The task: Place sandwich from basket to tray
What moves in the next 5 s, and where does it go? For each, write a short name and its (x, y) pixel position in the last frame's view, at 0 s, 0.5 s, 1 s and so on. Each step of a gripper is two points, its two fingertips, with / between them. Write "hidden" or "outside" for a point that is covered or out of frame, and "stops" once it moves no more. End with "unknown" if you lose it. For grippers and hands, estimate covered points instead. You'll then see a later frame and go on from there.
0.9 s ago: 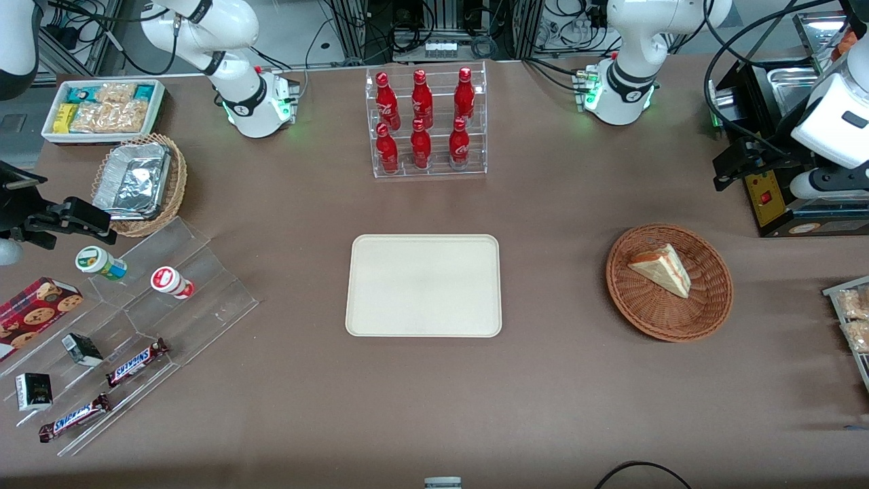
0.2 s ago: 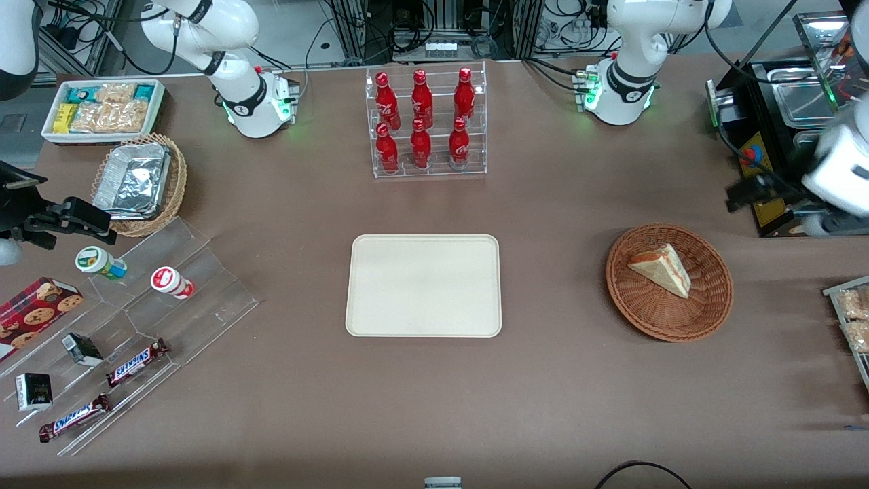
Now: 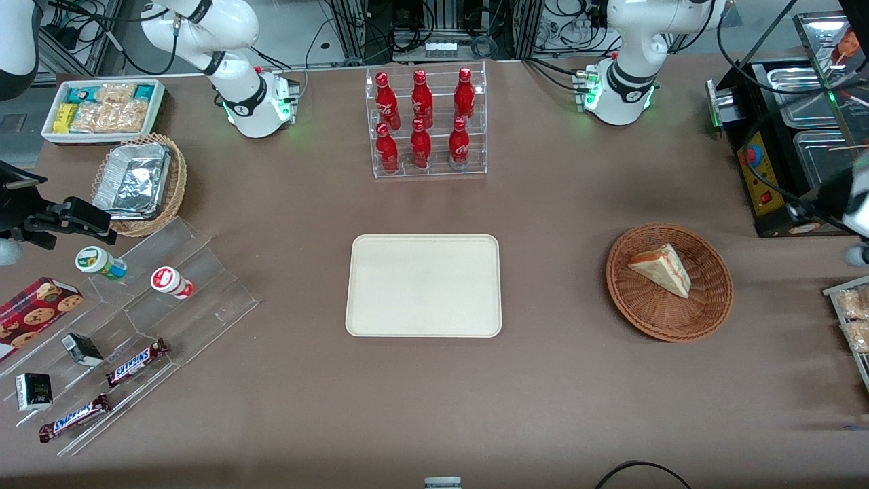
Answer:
triangular sandwich: (661, 269) (661, 269) (661, 269) (661, 269) (661, 269) (661, 269) (661, 269) hidden hidden hidden (467, 272)
gripper: (759, 229)/(811, 216) (766, 269)/(804, 246) (724, 287)/(746, 259) (696, 283)/(713, 255) (676, 284)/(690, 254) (663, 281)/(677, 252) (656, 273)/(664, 259) (647, 257)/(655, 250) (564, 256)/(574, 252) (493, 262)/(501, 260) (467, 262)/(475, 262)

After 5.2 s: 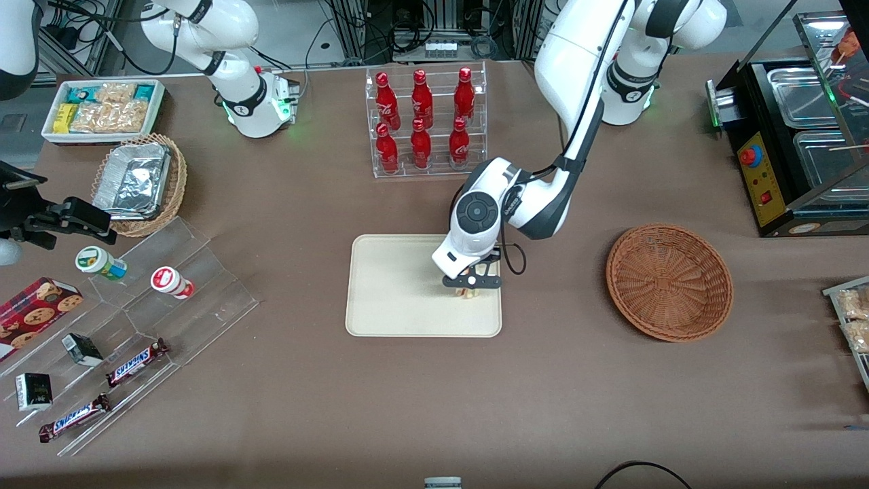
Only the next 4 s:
gripper: (465, 263)/(473, 263) (463, 267)/(477, 268) (449, 272)/(484, 272) (516, 278)/(556, 270) (624, 254)/(669, 246) (682, 217)/(732, 211) (694, 201)/(747, 196) stops

